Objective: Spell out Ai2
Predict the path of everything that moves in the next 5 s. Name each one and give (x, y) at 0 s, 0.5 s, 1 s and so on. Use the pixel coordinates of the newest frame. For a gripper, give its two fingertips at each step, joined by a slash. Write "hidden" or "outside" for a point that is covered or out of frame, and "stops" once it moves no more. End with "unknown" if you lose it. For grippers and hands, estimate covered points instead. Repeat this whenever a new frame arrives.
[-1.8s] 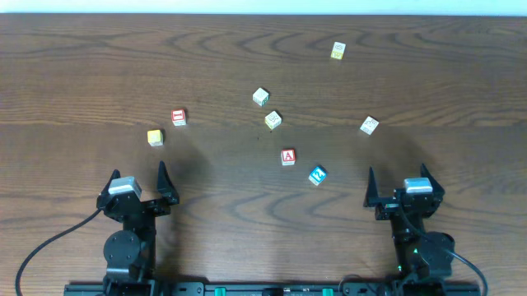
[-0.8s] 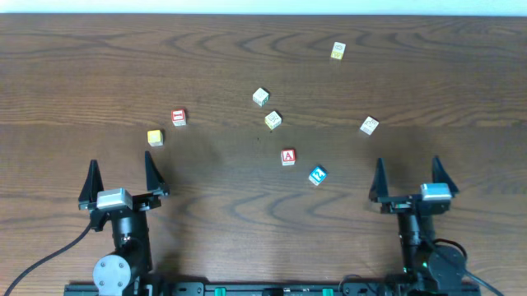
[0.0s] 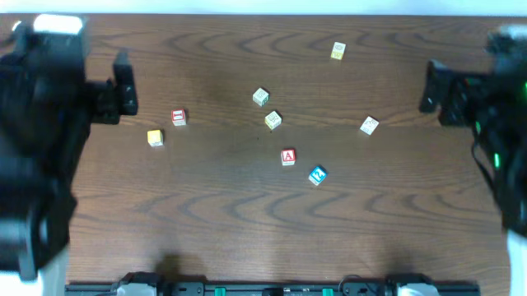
robot's left gripper: (51, 38)/(125, 47) (155, 98)/(195, 105) (193, 108)/(229, 116) (200, 131)/(238, 142) (206, 127)/(243, 138) (147, 109)/(181, 126) (159, 115)/(192, 120) (160, 114)/(191, 112) (163, 113)/(191, 110) (176, 116)/(186, 114) (196, 120)/(205, 123)
robot's right gripper: (431, 63)/(497, 65) (350, 111)/(390, 108) (313, 137)/(351, 133) (318, 152)/(356, 149) (323, 153)/(362, 156) (326, 160)/(366, 163) (326, 160)/(366, 164) (327, 163)/(367, 167) (328, 163)/(368, 167) (329, 163)/(370, 167) (332, 162)/(373, 165)

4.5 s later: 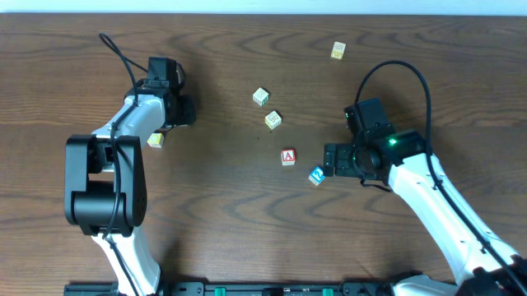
red letter I block: (179, 118) hidden hidden hidden (230, 136) (230, 136) (230, 136) (230, 136) hidden hidden hidden
robot's left gripper: (176, 116)/(186, 114) (196, 120)/(205, 123) (235, 130)/(240, 139) (234, 129)/(239, 140) (227, 109)/(243, 120) (207, 135)/(243, 126) (217, 133)/(237, 128) (223, 128)/(258, 125) (212, 136)/(243, 126) (216, 138)/(242, 129) (225, 135)/(234, 132)

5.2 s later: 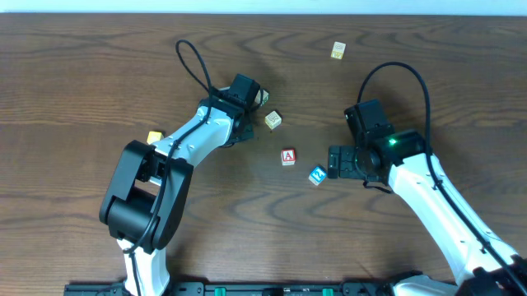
robot's left gripper: (226, 133)/(236, 131) (243, 129)/(252, 129) (249, 124)/(258, 125) (254, 124)/(263, 126) (269, 123)/(278, 125) (268, 119)/(277, 121) (266, 124)/(275, 125) (265, 124)/(279, 126) (257, 123)/(278, 127) (264, 141)/(288, 147) (277, 158)/(297, 161)
robot's right gripper: (336, 166)/(377, 169) (336, 165)/(377, 169) (336, 167)/(377, 170) (336, 167)/(377, 171) (336, 168)/(377, 171) (336, 168)/(378, 171) (336, 168)/(378, 171) (336, 168)/(378, 172) (337, 168)/(378, 172) (336, 157)/(376, 162) (379, 146)/(418, 163)

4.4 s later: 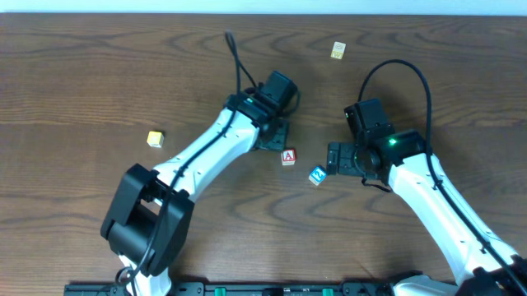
red letter A block: (288, 156) hidden hidden hidden hidden hidden hidden hidden hidden hidden (248, 123)
robot's left gripper: (256, 136)/(279, 141) (276, 153)/(298, 157) (279, 160)/(295, 161) (280, 160)/(288, 161) (250, 129)/(258, 131) (236, 115)/(244, 115) (240, 119)/(248, 120) (242, 120)/(249, 121) (245, 125)/(252, 125) (241, 124)/(257, 126) (235, 106)/(251, 107)
robot's right gripper: (334, 161)/(375, 165) (378, 146)/(417, 162) (378, 147)/(417, 164) (378, 149)/(417, 166) (379, 149)/(417, 165) (379, 155)/(418, 171) (379, 162)/(419, 179) stops

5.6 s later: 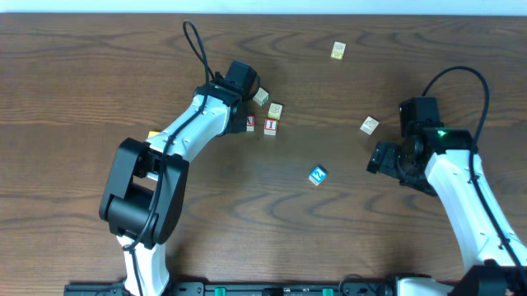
red letter A block: (248, 123) (248, 123) (248, 123) (248, 123) (250, 123) (252, 123) (254, 123) (257, 124) stops
robot's left gripper: (219, 121)/(229, 121) (230, 116)/(238, 117) (232, 118)/(240, 118) (232, 123)/(239, 123) (232, 120)/(241, 120) (232, 113)/(244, 114) (235, 114)/(247, 115) (238, 115)/(250, 116) (241, 116)/(252, 117) (229, 115)/(242, 115) (194, 112)/(235, 113)
robot's right gripper: (379, 166)/(419, 182) (379, 166)/(419, 182) (379, 166)/(419, 182) (379, 167)/(419, 183) (379, 167)/(419, 183) (379, 167)/(419, 183) (379, 166)/(419, 183) (379, 166)/(419, 182) (379, 166)/(419, 182) (378, 163)/(415, 179) (351, 172)/(393, 181)

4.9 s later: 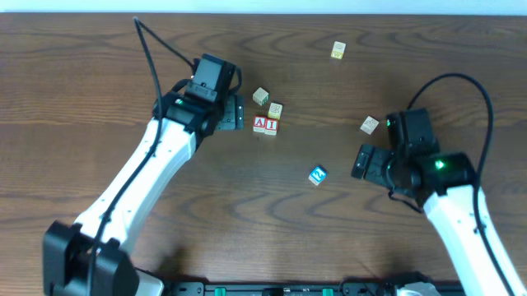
blue number 2 block: (317, 175) (317, 175) hidden hidden (318, 174) (319, 171) (319, 158) hidden hidden hidden hidden
robot's left gripper: (196, 110)/(235, 111) (204, 111)/(245, 114) (207, 108)/(248, 111) (207, 107)/(248, 110) (206, 107)/(247, 110) (205, 106)/(246, 109) (204, 106)/(246, 109) (204, 103)/(246, 106) (204, 103)/(245, 106) (203, 99)/(245, 101) (203, 98)/(245, 101)
robot's right gripper: (359, 164)/(400, 179) (326, 185)/(363, 177) (314, 189)/(342, 169) (312, 186)/(333, 171) (315, 182)/(330, 173) (317, 179)/(327, 173) (318, 163)/(326, 161) (316, 158)/(325, 158) (306, 135)/(315, 136) (293, 131)/(301, 132) (293, 130)/(302, 132)

